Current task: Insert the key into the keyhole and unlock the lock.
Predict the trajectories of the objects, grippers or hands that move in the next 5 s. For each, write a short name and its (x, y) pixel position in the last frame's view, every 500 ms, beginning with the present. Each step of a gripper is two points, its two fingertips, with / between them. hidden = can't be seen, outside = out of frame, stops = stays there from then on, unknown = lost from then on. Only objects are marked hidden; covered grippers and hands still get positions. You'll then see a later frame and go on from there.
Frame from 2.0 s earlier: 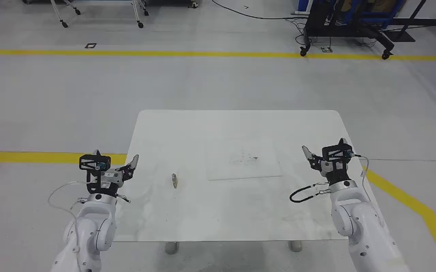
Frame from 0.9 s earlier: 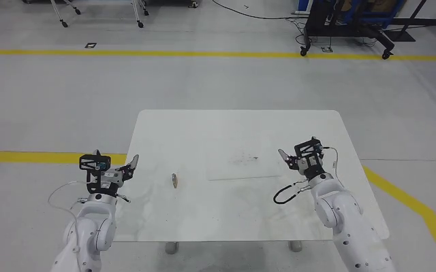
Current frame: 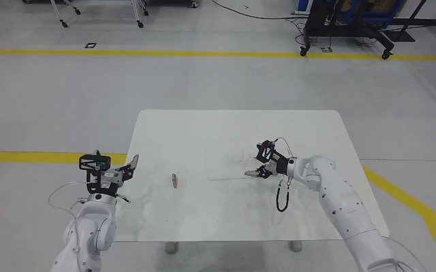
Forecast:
small silver key: (255, 158) hidden hidden hidden hidden (243, 157) (230, 158) (224, 149) (221, 152) stops
robot's left gripper: (99, 151)/(143, 156) (99, 151)/(143, 156) (99, 151)/(143, 156) (99, 151)/(143, 156) (100, 151)/(144, 156) (140, 145)/(169, 154) (191, 150)/(185, 147) (211, 148)/(206, 144) (218, 151)/(220, 152) (221, 153)/(222, 154) (222, 154)/(222, 154)
robot's right gripper: (245, 176)/(258, 146) (251, 164)/(255, 151) (254, 156)/(254, 156) (256, 155)/(256, 154) (255, 157)/(256, 156) (244, 155)/(244, 155) (229, 155)/(229, 155) (227, 146)/(227, 146) (222, 149)/(222, 149) stops

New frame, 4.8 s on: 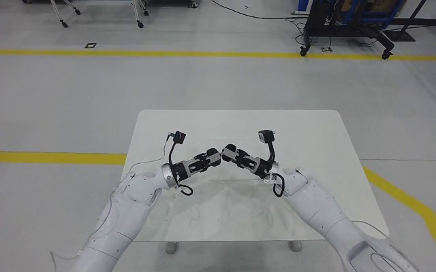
small silver key: (221, 153) (216, 151) (215, 160) (214, 170) (213, 179) (235, 160) (245, 150) stops
robot's left gripper: (222, 154)/(222, 155) (215, 153)/(215, 153) (213, 180)/(214, 180) (215, 180)/(215, 180) (214, 179)/(215, 179) (199, 161)/(205, 165) (183, 157)/(193, 164) (156, 178)/(188, 198) (166, 175)/(186, 185) (174, 179)/(175, 180) (175, 177)/(177, 178)
robot's right gripper: (223, 150)/(223, 150) (228, 153)/(223, 148) (224, 177)/(225, 169) (217, 177)/(216, 175) (214, 179)/(214, 179) (230, 164)/(230, 163) (246, 151)/(246, 151) stops

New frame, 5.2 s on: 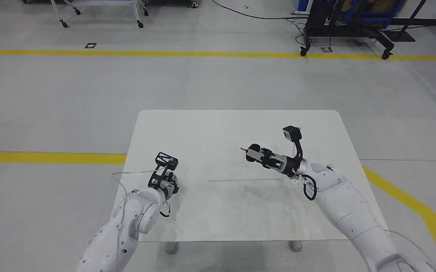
small silver key: (245, 150) (245, 150) (244, 146) (242, 142) (240, 137) (235, 149) (229, 160) (225, 171) (219, 178) stops
brass padlock: (174, 180) (174, 180) (181, 175) (188, 171) (196, 166) (200, 167) (204, 169) (207, 170) (207, 172) stops
robot's left gripper: (174, 177)/(178, 179) (173, 176)/(173, 177) (178, 171)/(178, 172) (186, 168)/(186, 168) (196, 160)/(196, 160) (201, 164)/(202, 163) (205, 166)/(205, 166) (208, 169)/(208, 169) (208, 171)/(209, 171) stops
robot's right gripper: (246, 151)/(246, 151) (246, 151)/(246, 151) (246, 151)/(246, 151) (246, 144)/(246, 144) (241, 138)/(241, 138) (239, 135)/(239, 135) (234, 137)/(234, 137) (226, 173)/(226, 173) (220, 178)/(220, 178) stops

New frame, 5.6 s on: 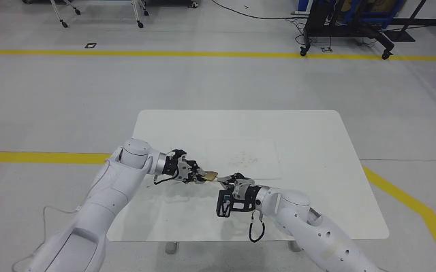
small silver key: (217, 179) (216, 182) (216, 182) (216, 182) (216, 181) (216, 181) (215, 181) (215, 180) (217, 175) (220, 167) (221, 163)
brass padlock: (208, 175) (207, 177) (207, 177) (207, 178) (207, 178) (207, 177) (207, 177) (207, 178) (207, 176) (209, 170) (210, 166)
robot's left gripper: (209, 176)/(210, 175) (210, 176)/(210, 175) (210, 176)/(210, 175) (210, 176)/(210, 176) (210, 177)/(210, 176) (209, 176)/(209, 176) (209, 177)/(209, 177) (210, 178)/(210, 178) (209, 177)/(210, 177) (209, 174)/(209, 174) (209, 163)/(209, 163)
robot's right gripper: (219, 179)/(219, 179) (217, 183)/(217, 183) (217, 182)/(218, 181) (217, 183)/(218, 183) (218, 182)/(218, 181) (218, 181)/(218, 181) (217, 181)/(217, 180) (215, 181)/(215, 180) (215, 186)/(217, 172) (219, 187)/(223, 170) (234, 157)/(234, 157)

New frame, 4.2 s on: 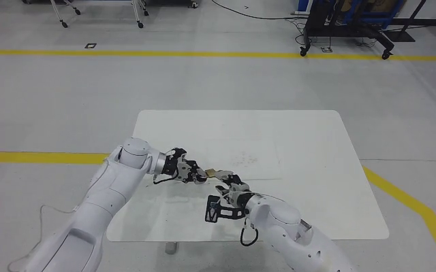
small silver key: (218, 173) (221, 163) (221, 163) (221, 162) (219, 160) (215, 160) (212, 168) (213, 178) (215, 182) stops
brass padlock: (208, 174) (210, 167) (209, 166) (209, 165) (207, 163) (204, 162) (201, 169) (201, 177) (203, 180) stops
robot's left gripper: (209, 176)/(209, 176) (210, 169)/(210, 169) (210, 166)/(210, 165) (209, 166)/(209, 165) (210, 167)/(210, 167) (204, 161)/(204, 160) (202, 168)/(202, 168) (202, 179)/(202, 179) (204, 181)/(204, 181) stops
robot's right gripper: (216, 188)/(219, 170) (224, 176)/(227, 168) (233, 151)/(233, 150) (227, 149)/(227, 149) (220, 153)/(221, 153) (219, 157)/(237, 139) (222, 185)/(243, 147) (218, 190)/(224, 169) (213, 191)/(217, 175) (215, 185)/(215, 185) (215, 185)/(217, 178)

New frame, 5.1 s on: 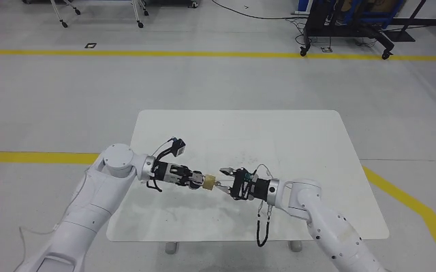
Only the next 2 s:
small silver key: (217, 184) (219, 171) (223, 170) (226, 168) (230, 167)
brass padlock: (205, 181) (209, 170) (213, 168) (217, 166) (220, 165)
robot's left gripper: (205, 180)/(205, 180) (210, 169)/(210, 169) (224, 160)/(224, 160) (218, 164)/(232, 153) (193, 130)/(209, 121)
robot's right gripper: (215, 188)/(220, 170) (229, 182)/(250, 142) (260, 155)/(286, 126) (264, 152)/(290, 125) (278, 133)/(302, 117)

